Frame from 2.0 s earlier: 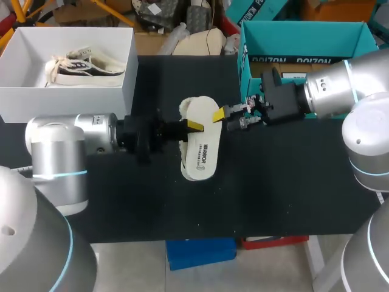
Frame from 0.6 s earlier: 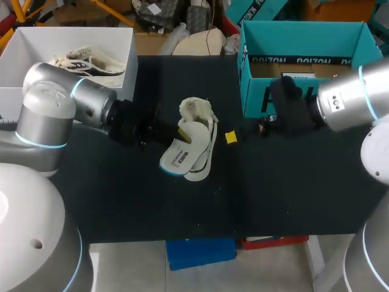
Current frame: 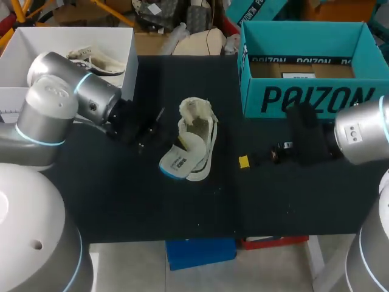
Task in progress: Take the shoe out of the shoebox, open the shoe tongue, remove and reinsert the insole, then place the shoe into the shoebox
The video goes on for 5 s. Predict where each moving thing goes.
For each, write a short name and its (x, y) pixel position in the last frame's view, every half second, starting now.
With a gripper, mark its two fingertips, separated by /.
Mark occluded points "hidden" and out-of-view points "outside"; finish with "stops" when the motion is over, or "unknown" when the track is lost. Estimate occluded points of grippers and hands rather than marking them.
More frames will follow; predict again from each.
white insole with blue underside: (184, 156) (179, 165) (186, 162) (193, 155) (197, 152) (196, 154) (196, 153) (196, 152) (196, 148) (198, 139) (198, 141)
robot's left gripper: (187, 149)/(187, 151) (182, 161)/(181, 163) (189, 158)/(188, 159) (196, 149)/(195, 151) (201, 145)/(199, 146) (204, 144)/(196, 150) (201, 147)/(192, 155) (189, 157)/(188, 158) (190, 152)/(189, 153) (193, 141)/(192, 142) (199, 139)/(192, 146)

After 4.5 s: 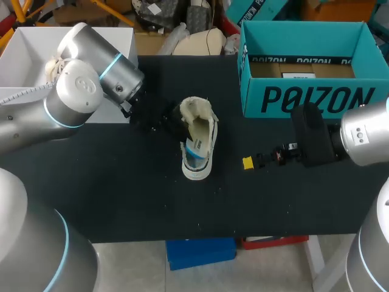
robot's left gripper: (193, 141)/(192, 142) (199, 139)/(192, 146) (198, 144)/(186, 157) (190, 154)/(189, 155) (192, 151)/(192, 151) (192, 151)/(192, 151) (192, 158)/(192, 158) (194, 161)/(193, 161) (197, 163)/(194, 164) (205, 146)/(186, 152) (193, 154)/(193, 154)

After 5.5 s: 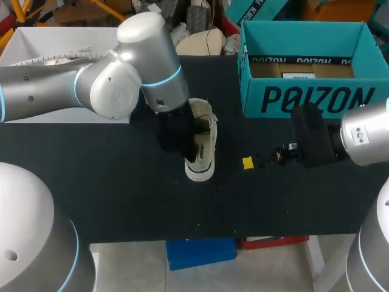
robot's left gripper: (195, 162)/(195, 162) (198, 170)/(198, 170) (207, 153)/(207, 153) (190, 104)/(190, 104) (180, 86)/(180, 86) (187, 88)/(187, 88) (199, 108)/(199, 108) (201, 118)/(201, 118) (212, 123)/(212, 123) (194, 105)/(194, 105) (193, 119)/(193, 119)

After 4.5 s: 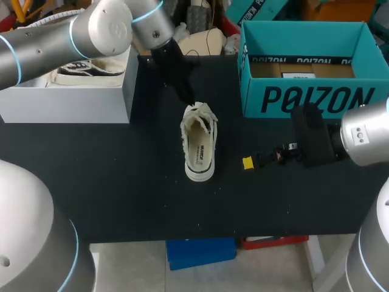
robot's left gripper: (194, 105)/(194, 105) (193, 119)/(193, 119) (193, 124)/(193, 124) (178, 114)/(173, 118) (181, 110)/(161, 131) (159, 100)/(148, 123) (146, 105)/(136, 130) stops
robot's right gripper: (245, 164)/(266, 161) (245, 164)/(266, 161) (245, 164)/(266, 161) (245, 164)/(266, 161) (245, 164)/(266, 161) (245, 164)/(266, 161) (245, 164)/(266, 161) (248, 149)/(272, 145) (231, 125)/(258, 119) (226, 120)/(254, 115) (212, 122)/(236, 118)

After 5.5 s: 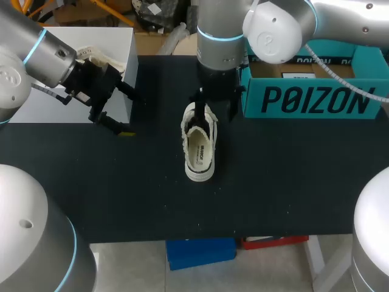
black and white canvas shoe: (199, 141) (199, 141) (199, 141) (199, 141) (200, 142) (207, 136) (225, 106) (246, 69) (265, 59) (283, 54) (302, 43)
white insole with blue underside: (199, 145) (199, 145) (199, 145) (199, 145) (200, 146) (208, 141) (228, 112) (253, 75) (273, 64) (289, 59) (307, 47)
robot's right gripper: (204, 126)/(225, 122) (208, 129)/(228, 125) (208, 135)/(223, 133) (209, 140)/(222, 137) (213, 141)/(217, 140) (216, 136)/(217, 136) (236, 101)/(236, 101) (263, 56)/(263, 55) (269, 51)/(269, 51) (289, 45)/(289, 45) (307, 33)/(307, 32)

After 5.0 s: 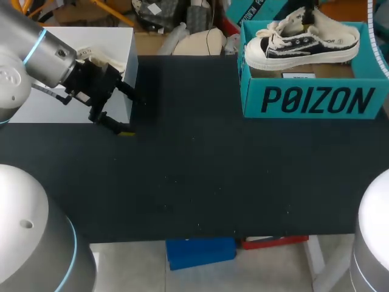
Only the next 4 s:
black and white canvas shoe: (302, 43) (314, 44) (319, 47) (314, 58) (308, 72) (305, 78) (303, 84) stops
white insole with blue underside: (307, 47) (317, 49) (322, 52) (318, 60) hidden hidden hidden hidden hidden
robot's right gripper: (307, 33)/(307, 32) (320, 37)/(320, 37) (324, 40)/(324, 40) (319, 53)/(319, 53) (312, 69)/(312, 69) (304, 81)/(304, 81) (306, 82)/(306, 76) (315, 62)/(318, 51) (313, 36)/(319, 25)

